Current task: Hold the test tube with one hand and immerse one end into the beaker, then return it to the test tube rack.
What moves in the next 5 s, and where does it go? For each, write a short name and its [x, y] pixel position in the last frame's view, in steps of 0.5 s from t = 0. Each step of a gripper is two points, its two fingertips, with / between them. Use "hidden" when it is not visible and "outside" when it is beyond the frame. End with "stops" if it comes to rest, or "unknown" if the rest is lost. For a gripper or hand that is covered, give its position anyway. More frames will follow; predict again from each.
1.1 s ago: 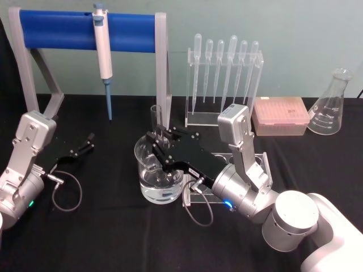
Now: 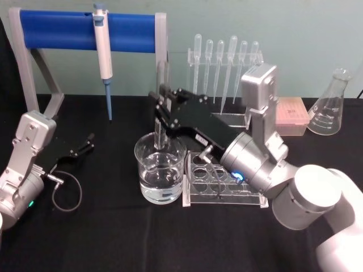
clear glass test tube: [161, 107] [194, 110] [221, 115] [221, 127] [222, 138] [221, 150] [219, 158] stops
robot's right gripper: [152, 98]/[159, 92] [175, 86]/[184, 80] [216, 112]/[224, 106] [219, 125]/[227, 120] [216, 130]/[224, 125] [212, 142]/[220, 137] [211, 150]/[218, 145] [203, 164]/[224, 148] [239, 184]/[274, 163] [288, 165]/[326, 150] [285, 164]/[320, 149]

